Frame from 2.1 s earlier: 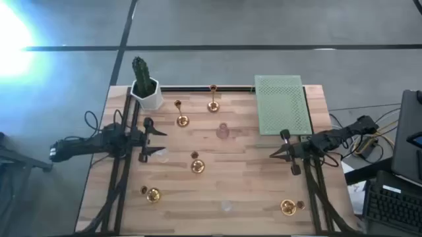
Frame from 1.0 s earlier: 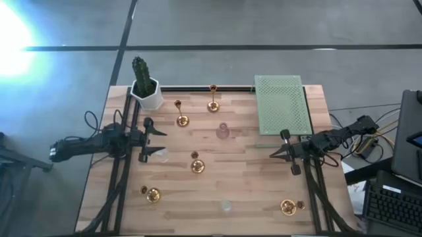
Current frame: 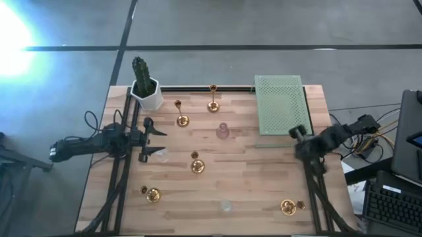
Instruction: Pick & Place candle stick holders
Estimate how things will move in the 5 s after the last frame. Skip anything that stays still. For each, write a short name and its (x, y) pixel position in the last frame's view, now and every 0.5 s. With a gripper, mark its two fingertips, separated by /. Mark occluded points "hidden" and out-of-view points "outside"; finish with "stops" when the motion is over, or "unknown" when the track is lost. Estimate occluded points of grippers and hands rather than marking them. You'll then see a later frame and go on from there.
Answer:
robot's right gripper: (299, 155)/(299, 155) (286, 137)/(286, 137) (252, 140)/(252, 140) (285, 158)/(285, 158) (313, 190)/(313, 190) (312, 203)/(312, 203) (304, 202)/(306, 198) (301, 207)/(306, 200) (300, 206)/(304, 201) stops

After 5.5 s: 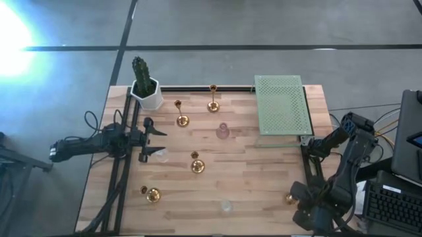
gold candlestick holder: (297, 200) (293, 197) (279, 191) (267, 177) (257, 138) (262, 92) (270, 76) (268, 81) (271, 80) (274, 79) (277, 79)
robot's right gripper: (302, 204)/(302, 204) (298, 201)/(298, 201) (288, 192)/(288, 192) (280, 176)/(280, 176) (275, 134)/(275, 134) (273, 89)/(273, 89) (281, 75)/(281, 75) (272, 90)/(272, 90) (280, 89)/(280, 89) (284, 75)/(284, 75) (284, 80)/(284, 80)

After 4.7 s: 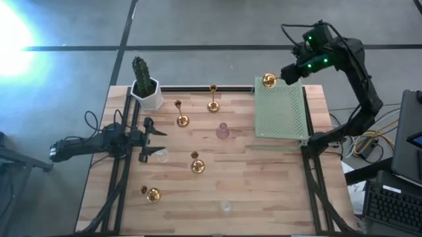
gold candlestick holder: (276, 78) (279, 79) (275, 82) (273, 86) (274, 89) (276, 88) stops
robot's right gripper: (284, 76)/(284, 76) (289, 78)/(289, 78) (285, 74)/(285, 74) (283, 83)/(283, 83) (284, 82)/(284, 82) (283, 82)/(286, 82) (282, 81)/(287, 79) (288, 71)/(293, 69) (313, 100)/(316, 98) (289, 106)/(291, 103) (283, 106)/(285, 104)

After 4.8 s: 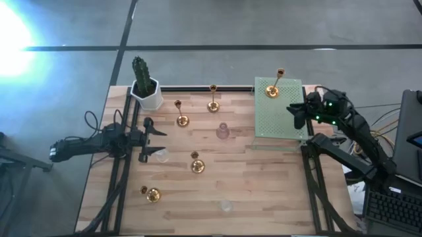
gold candlestick holder: (275, 84) (275, 84) (275, 84) (275, 84) (278, 82) (284, 80) (284, 79) (275, 76) (275, 75) (283, 76) (284, 76)
robot's right gripper: (286, 108)/(288, 106) (282, 97)/(286, 94) (275, 90)/(279, 87) (273, 83)/(276, 81) (274, 80)/(274, 80) (282, 78)/(282, 78) (283, 75)/(283, 75) (272, 76)/(272, 76) (279, 72)/(279, 72) (283, 74)/(283, 74) (282, 74)/(282, 74)

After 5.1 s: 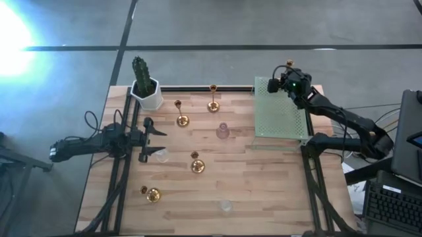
robot's right gripper: (282, 74)/(282, 74) (282, 75)/(282, 75) (279, 76)/(283, 75) (278, 80)/(290, 77) (286, 89)/(297, 85) (282, 113)/(287, 109) (289, 116)/(295, 113) (305, 104)/(308, 104) (311, 104)/(311, 104) (310, 106)/(310, 106) (312, 99)/(312, 99)

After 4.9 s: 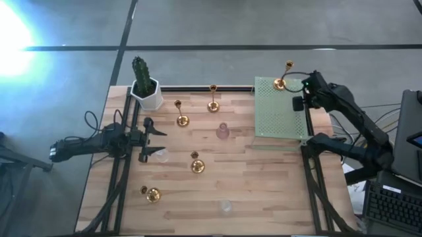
robot's right gripper: (310, 101)/(310, 101) (311, 98)/(311, 98) (308, 99)/(308, 99) (306, 100)/(306, 100) (302, 99)/(302, 99) (299, 99)/(300, 99) (296, 99)/(296, 99) (298, 95)/(298, 95) (319, 91)/(319, 91) (321, 100)/(321, 100) (310, 111)/(310, 111)

